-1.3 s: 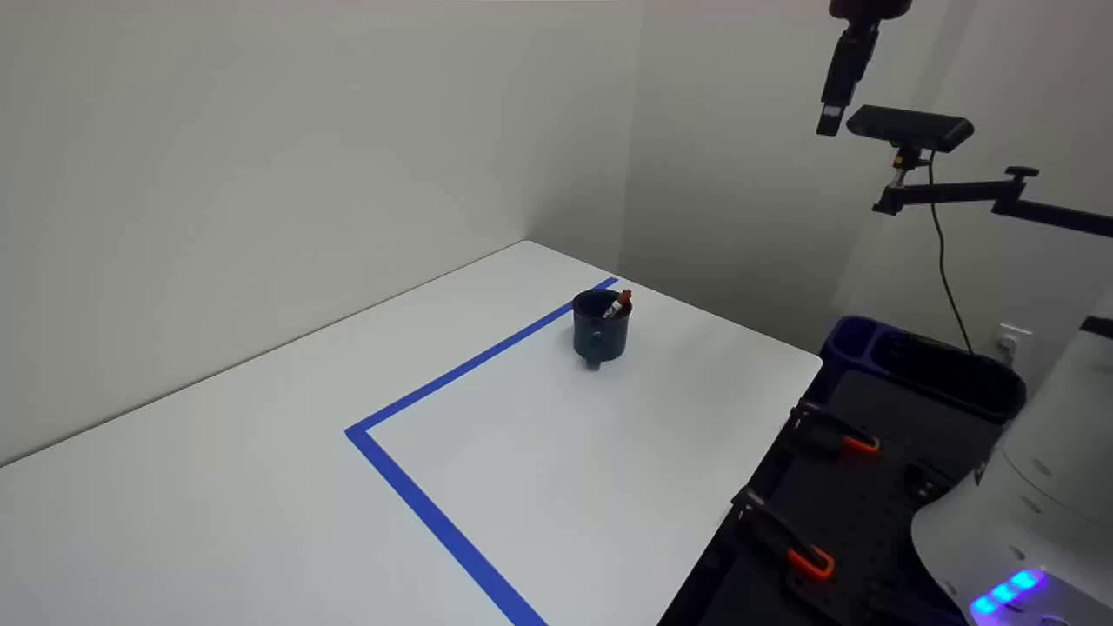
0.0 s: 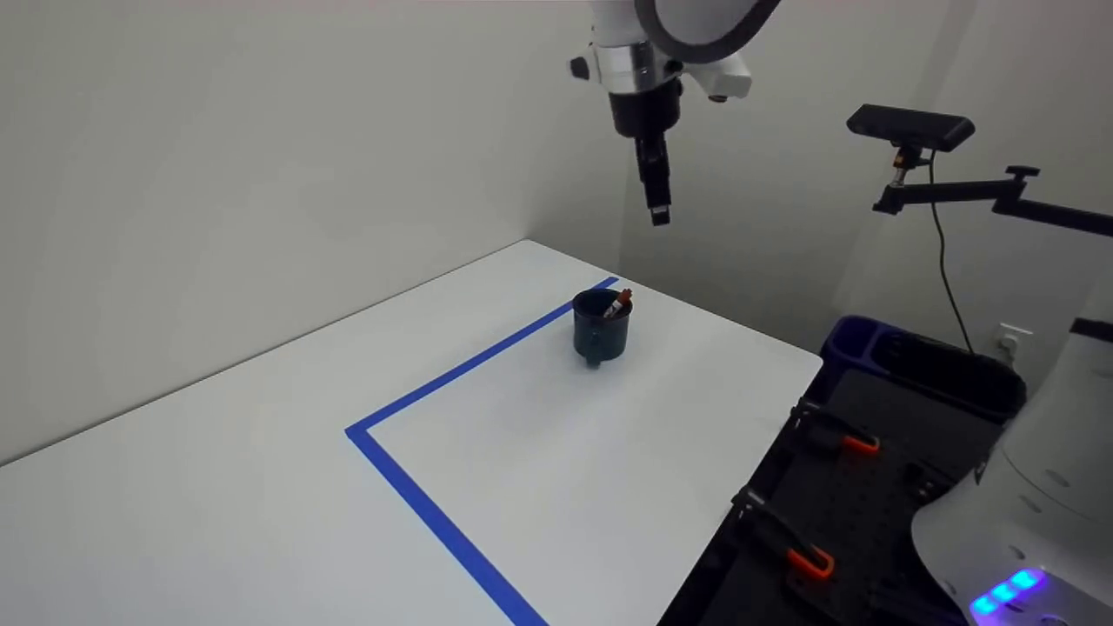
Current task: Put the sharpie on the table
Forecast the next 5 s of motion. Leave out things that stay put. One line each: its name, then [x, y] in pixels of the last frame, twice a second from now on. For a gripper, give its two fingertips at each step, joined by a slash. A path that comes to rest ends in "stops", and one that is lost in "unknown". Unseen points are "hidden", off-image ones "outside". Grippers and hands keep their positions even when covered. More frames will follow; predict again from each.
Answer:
gripper: [653, 182]/[660, 221] [617, 231]/[627, 266] [609, 265]/[621, 298] [606, 282]/[616, 309] [608, 295]/[612, 306] [605, 297]/[607, 303] [605, 300]/[608, 311] [604, 305]/[605, 306] [604, 300]/[608, 313] [608, 307]/[611, 317] [607, 309]/[609, 315]

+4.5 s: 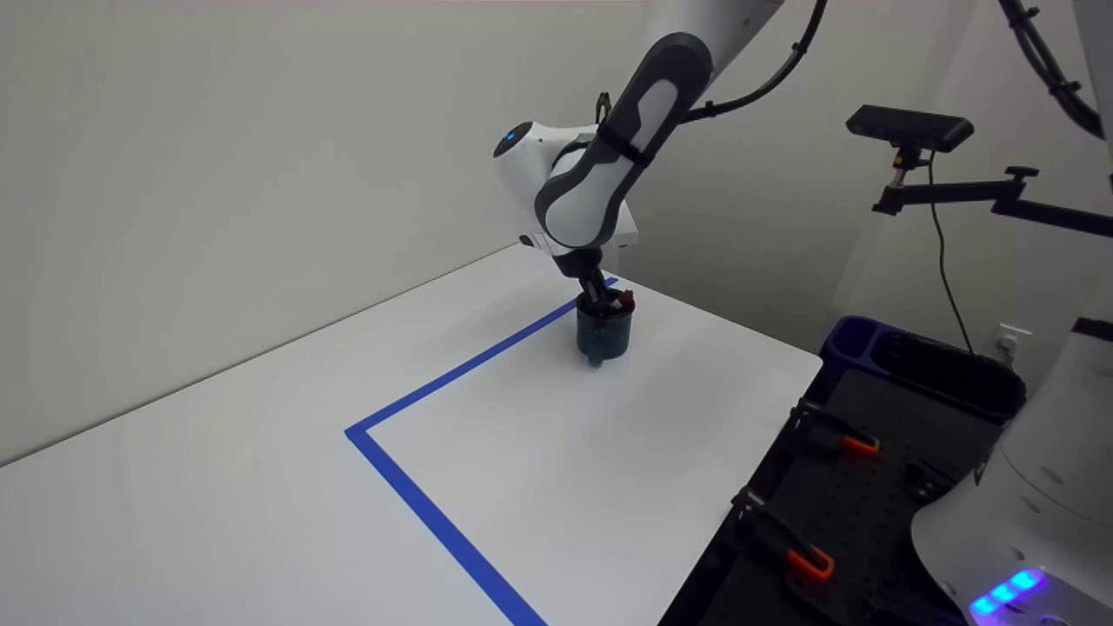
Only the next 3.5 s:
red-capped marker: [610, 313] [607, 311] [613, 284] [617, 272] [614, 323] [612, 352] [612, 376] [612, 390]
gripper: [608, 308]/[611, 317] [607, 308]/[609, 315] [609, 276]/[610, 282] [618, 268]/[621, 275] [615, 319]/[617, 326] [614, 352]/[616, 359] [615, 371]/[616, 379] [610, 368]/[614, 388]

